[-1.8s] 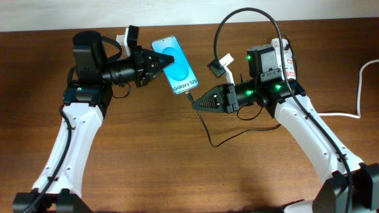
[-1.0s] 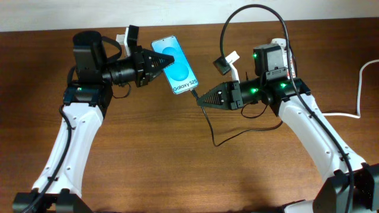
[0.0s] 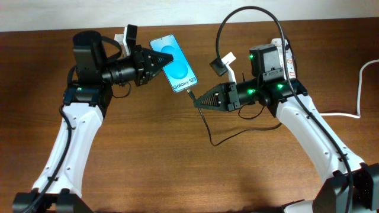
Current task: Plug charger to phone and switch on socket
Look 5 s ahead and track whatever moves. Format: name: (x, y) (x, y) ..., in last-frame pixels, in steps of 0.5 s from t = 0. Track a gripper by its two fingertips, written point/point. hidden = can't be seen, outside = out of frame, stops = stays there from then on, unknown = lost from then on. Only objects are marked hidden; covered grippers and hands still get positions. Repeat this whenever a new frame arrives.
blue Galaxy phone: (174, 63) (173, 62) (173, 62) (173, 62) (174, 62) (173, 62) (173, 60) (173, 59) (178, 65) (186, 72) (184, 68)
black charger cable plug: (191, 94) (191, 94) (191, 93) (191, 93) (191, 92) (189, 92) (189, 91) (188, 90) (191, 98) (196, 107) (194, 103)
robot's left gripper: (171, 58)/(171, 58) (171, 58)/(171, 58) (171, 58)/(171, 57) (171, 58)/(172, 57) (171, 58)/(171, 57) (171, 57)/(171, 57) (170, 57)/(170, 56) (172, 54)/(172, 54) (177, 59)/(177, 59) (186, 68)/(187, 68) (180, 61)/(180, 61)
robot's right gripper: (196, 104)/(196, 104) (196, 103)/(195, 103) (195, 103)/(195, 103) (195, 102)/(195, 102) (195, 101)/(195, 101) (192, 102)/(192, 102) (191, 99)/(191, 99) (190, 97)/(190, 97) (191, 97)/(191, 96) (194, 94)/(194, 92) (195, 96)/(194, 92)

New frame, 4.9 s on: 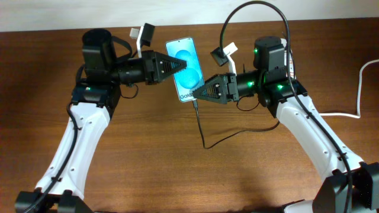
blue Galaxy phone: (185, 69) (181, 64) (176, 60) (173, 57) (173, 57) (172, 58) (171, 59) (170, 61) (170, 63) (167, 66) (161, 69)
black charger cable plug: (195, 104) (191, 100) (188, 95) (185, 92) (185, 93) (185, 93) (184, 94) (183, 95) (182, 97) (178, 99) (174, 97)
robot's left gripper: (184, 64)/(185, 64) (171, 52)/(171, 52) (171, 52)/(171, 52) (171, 52)/(171, 52) (171, 52)/(171, 52) (170, 55)/(171, 55) (170, 55)/(170, 54) (169, 57)/(169, 57) (174, 62)/(174, 62) (169, 62)/(170, 63) (158, 64)/(158, 64)
robot's right gripper: (195, 95)/(194, 93) (186, 100)/(186, 96) (181, 100)/(182, 97) (187, 96)/(188, 94) (188, 98)/(188, 96) (187, 98)/(187, 97) (184, 97)/(184, 97) (182, 97)/(182, 97) (182, 96)/(184, 92) (186, 100)/(198, 91) (212, 96)/(229, 95)

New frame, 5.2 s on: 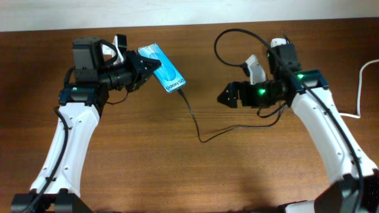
blue Galaxy phone: (162, 67) (175, 80) (179, 88) (181, 94) (180, 99) stops
black charger cable plug: (181, 92) (186, 107) (186, 113) (185, 118) (185, 121) stops
robot's left gripper: (159, 64)/(159, 63) (174, 75)/(174, 75) (178, 84)/(179, 84) (181, 94)/(182, 94) (177, 95)/(179, 94) (174, 97)/(178, 96) (174, 95)/(179, 94) (171, 93)/(177, 93) (170, 95)/(176, 94) (169, 97)/(174, 95) (165, 102)/(169, 100)
robot's right gripper: (220, 99)/(242, 100) (243, 96)/(272, 94) (244, 105)/(274, 105) stops

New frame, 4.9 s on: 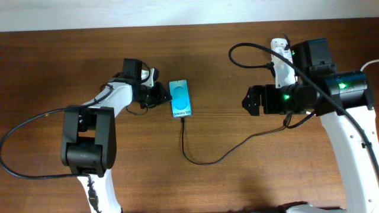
robot's left gripper: (167, 101)/(171, 99) (157, 105)/(160, 104) (122, 121)/(124, 120) (84, 148)/(121, 138) (74, 162)/(112, 150) (73, 164)/(112, 152) (73, 162)/(112, 150) (73, 161)/(112, 150) (74, 159)/(112, 148) stops
robot's right gripper: (244, 104)/(274, 103) (252, 104)/(254, 104) (262, 117)/(262, 117) (283, 102)/(283, 102) (310, 61)/(310, 61) (306, 62)/(306, 62) (296, 55)/(296, 55) (288, 62)/(288, 62) (292, 59)/(292, 59) (290, 60)/(290, 60) (288, 61)/(288, 61)

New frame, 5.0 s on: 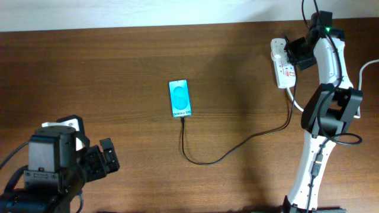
robot's right gripper: (288, 61)/(288, 61) (289, 59)/(289, 59) (291, 55)/(291, 55) (287, 61)/(287, 61) (304, 47)/(304, 47) (298, 61)/(298, 61) (290, 60)/(290, 60) (292, 58)/(293, 58) (291, 59)/(291, 59) stops

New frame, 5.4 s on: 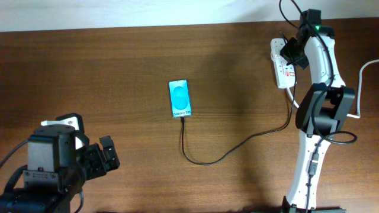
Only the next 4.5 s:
robot's left gripper: (74, 155)/(112, 144) (74, 155)/(112, 144) (74, 155)/(112, 144) (74, 155)/(112, 144) (74, 155)/(112, 144) (74, 155)/(112, 144) (74, 155)/(112, 144) (74, 155)/(112, 143) (74, 155)/(112, 144) (64, 140)/(103, 127)
robot's right gripper: (289, 61)/(289, 62) (336, 57)/(336, 57) outside outside outside (289, 210)/(351, 200) (260, 134)/(293, 121) (263, 130)/(293, 125) (265, 129)/(296, 125) (266, 129)/(296, 125)

